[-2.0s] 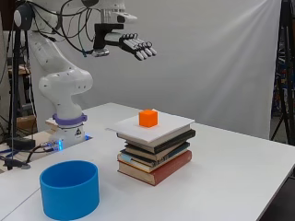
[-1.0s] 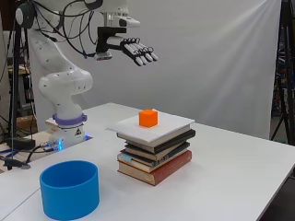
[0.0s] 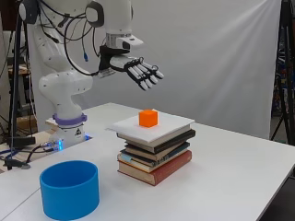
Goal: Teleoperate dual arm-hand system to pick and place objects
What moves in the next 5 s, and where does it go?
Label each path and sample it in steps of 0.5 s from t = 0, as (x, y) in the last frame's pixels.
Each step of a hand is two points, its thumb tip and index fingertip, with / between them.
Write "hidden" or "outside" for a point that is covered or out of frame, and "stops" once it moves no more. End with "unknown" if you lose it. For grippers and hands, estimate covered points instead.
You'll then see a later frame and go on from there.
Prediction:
orange cube: (148, 118) (148, 118) (148, 118) (148, 118) (148, 118) (144, 118) (139, 118) (134, 117) stops
five-fingered robot hand: (151, 73)/(163, 77) (152, 84)/(164, 90) (152, 96)/(164, 102) (152, 102)/(164, 108) (153, 103)/(164, 110) (153, 94)/(164, 99) (152, 81)/(163, 84) (151, 69)/(163, 70) (152, 85)/(165, 90) (151, 87)/(163, 92) (146, 93)/(157, 99)

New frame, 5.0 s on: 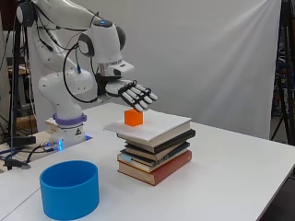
orange cube: (134, 117) (134, 117) (134, 117) (134, 118) (130, 118) (122, 113) (112, 104) (101, 94) (88, 109) (77, 128) (77, 139)
five-fingered robot hand: (146, 93)/(157, 99) (148, 96)/(159, 104) (151, 99)/(155, 111) (149, 103)/(154, 115) (146, 107)/(146, 115) (139, 105)/(138, 110) (131, 98)/(129, 102) (123, 91)/(120, 93) (112, 105)/(107, 108) (102, 122)/(97, 126) (101, 132)/(97, 138)

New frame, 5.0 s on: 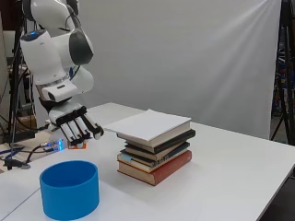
orange cube: (77, 139) (69, 180) (72, 191) stops
five-fingered robot hand: (101, 132)/(97, 138) (116, 118)/(100, 138) (117, 123)/(101, 142) (122, 103)/(109, 111) (128, 83)/(117, 81) (133, 57)/(127, 45) (143, 50)/(147, 37) (157, 41)/(167, 31) (161, 45)/(173, 37) (164, 49)/(177, 42) (164, 50)/(176, 45)

